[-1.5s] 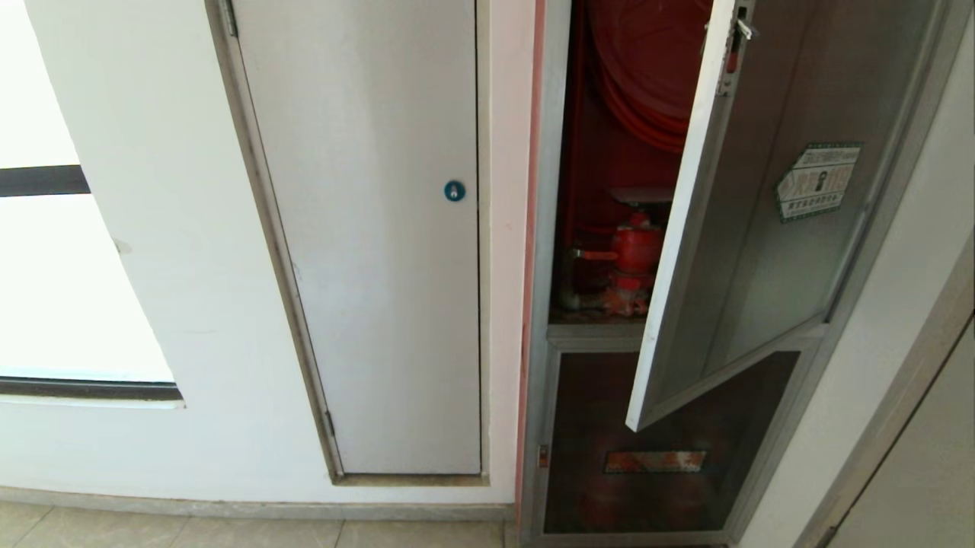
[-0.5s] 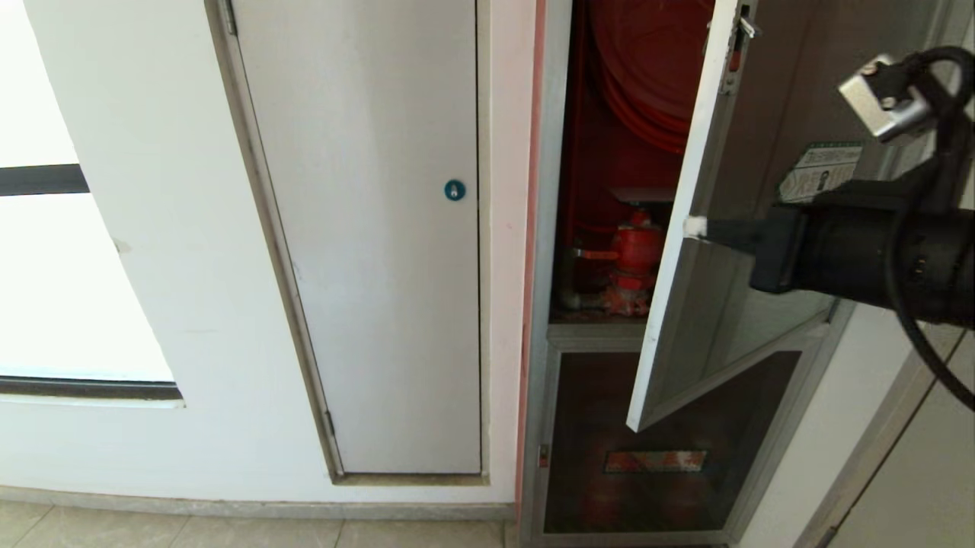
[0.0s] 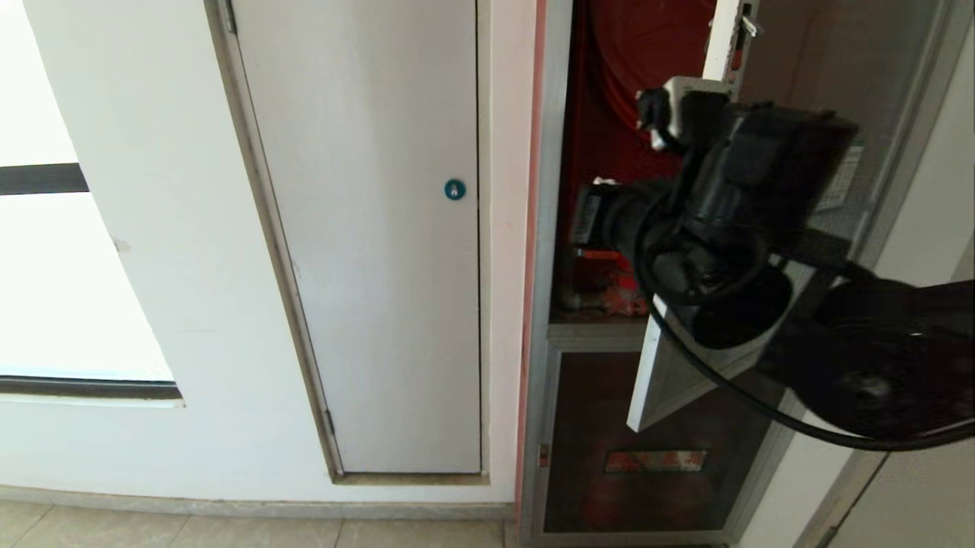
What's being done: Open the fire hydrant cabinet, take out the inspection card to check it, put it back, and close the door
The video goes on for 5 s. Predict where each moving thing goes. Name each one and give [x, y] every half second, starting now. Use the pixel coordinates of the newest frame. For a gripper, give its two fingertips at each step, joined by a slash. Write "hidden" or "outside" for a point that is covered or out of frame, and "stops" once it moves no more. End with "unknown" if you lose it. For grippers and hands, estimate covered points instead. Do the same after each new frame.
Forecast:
frosted glass cabinet door: [791, 164] [791, 164] [792, 164] [792, 164] [810, 169] [848, 184] [875, 214] [897, 252] [919, 289] [919, 274] [920, 259]
right gripper: [596, 181]/[606, 183] [615, 165]/[626, 167] [635, 148]/[645, 150] [656, 131]/[665, 134] [697, 116]/[708, 121] [765, 115]/[778, 120] outside outside outside outside outside

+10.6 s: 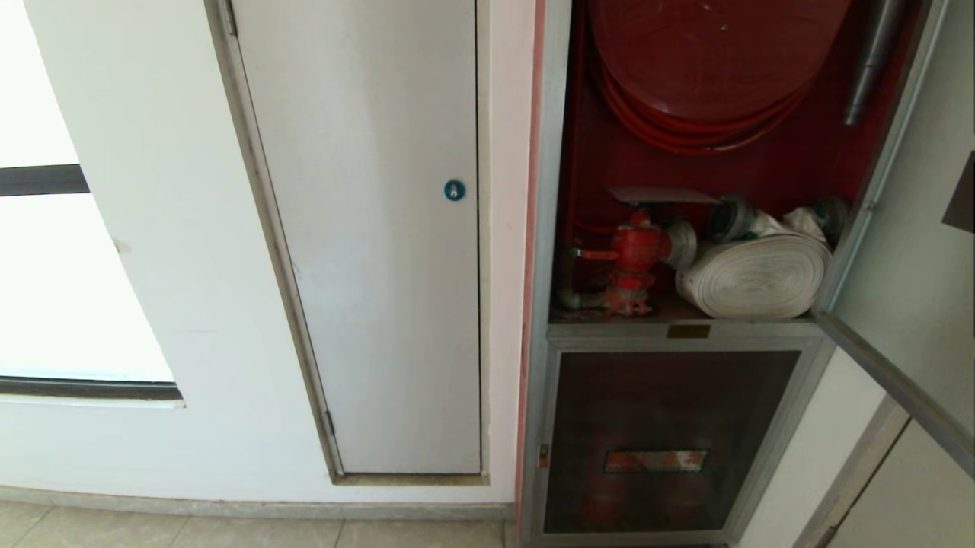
frosted glass cabinet door: [922, 241] [922, 241] [922, 241] [922, 241] [922, 241] [922, 241] [922, 241] [928, 265] [939, 306] [953, 354] [967, 402]
inspection card in plastic sleeve: [666, 195] [666, 195] [666, 195] [666, 195] [666, 195] [666, 195] [666, 195] [675, 200] [691, 207] [717, 219] [755, 238]

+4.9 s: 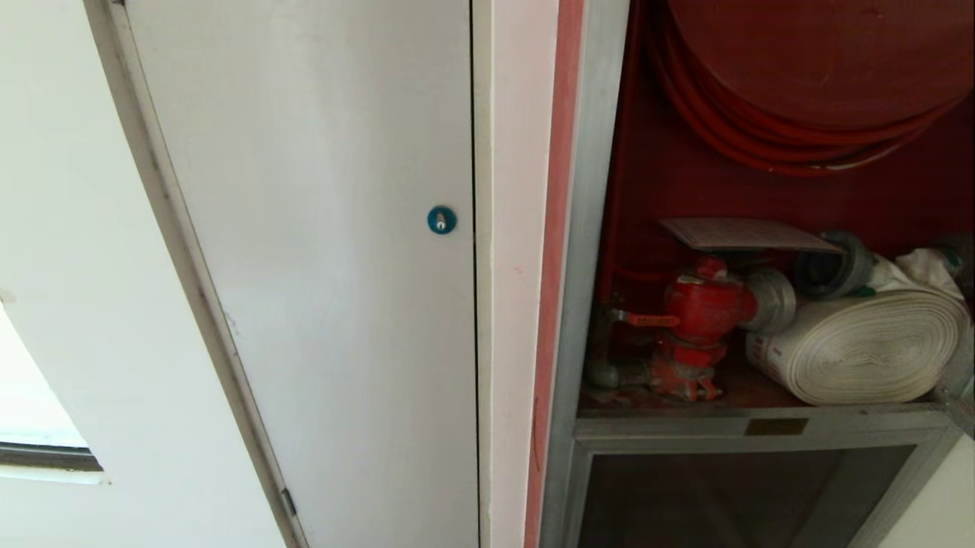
inspection card in plastic sleeve: [748, 234] [801, 260] [819, 269] [829, 274] stops

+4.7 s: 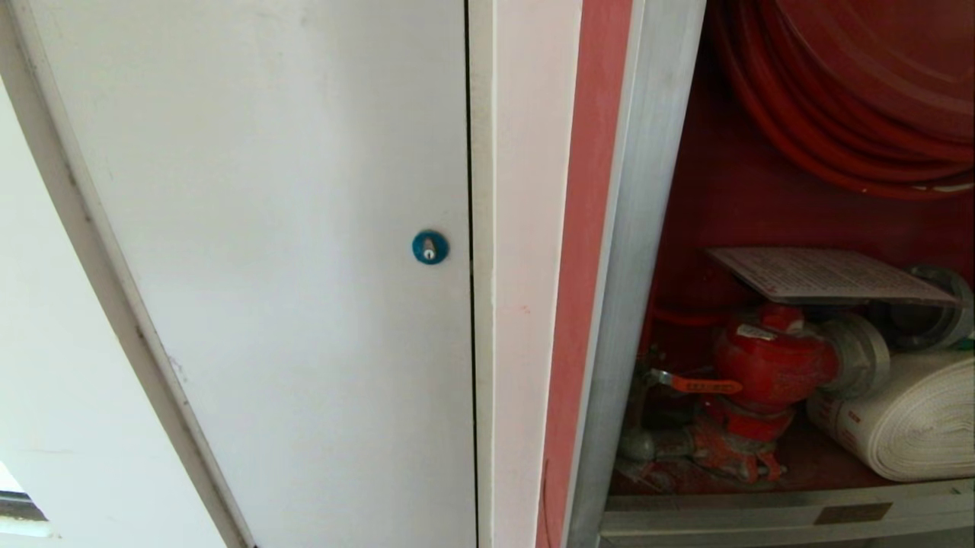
inspection card in plastic sleeve: [829, 274] [829, 274] [829, 274] [829, 274] [829, 274] [829, 274] [829, 274] [827, 274] [825, 275] [826, 280] [849, 312]
right gripper: outside outside outside outside outside outside [924, 230]/[903, 331] [911, 243]/[895, 318] [904, 262]/[896, 300] [906, 283]/[904, 292] [935, 309]/[934, 318]

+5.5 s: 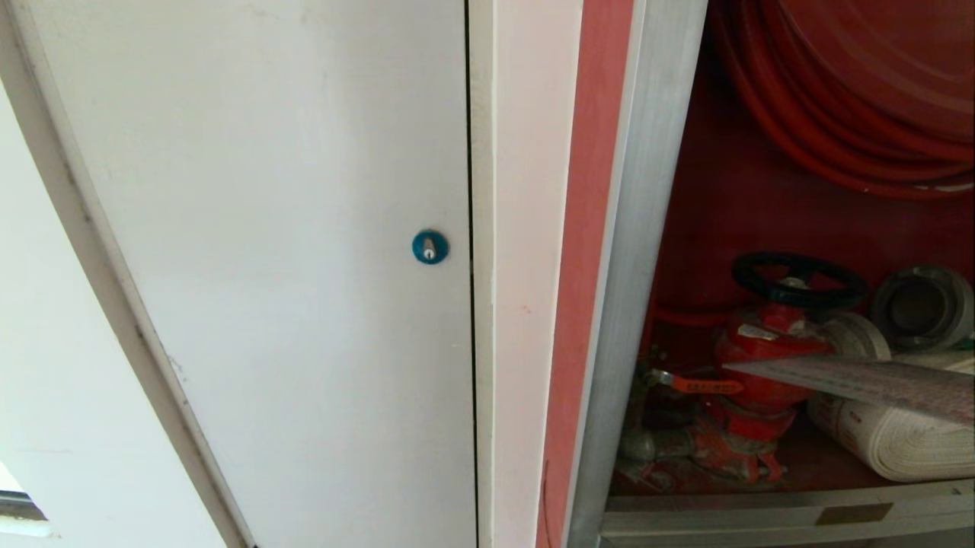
inspection card in plastic sleeve: [891, 385] [906, 392] [895, 342] [821, 240] [697, 297] [626, 386] [576, 426] [552, 432] [542, 423] [590, 397] [640, 373]
right gripper: outside outside outside [821, 504]/[827, 493] [681, 517]/[689, 507] [626, 546]/[634, 546] [587, 546]/[594, 546] [562, 546]/[570, 546] [553, 546]/[560, 546] [594, 546]/[602, 546] [637, 546]/[644, 546]

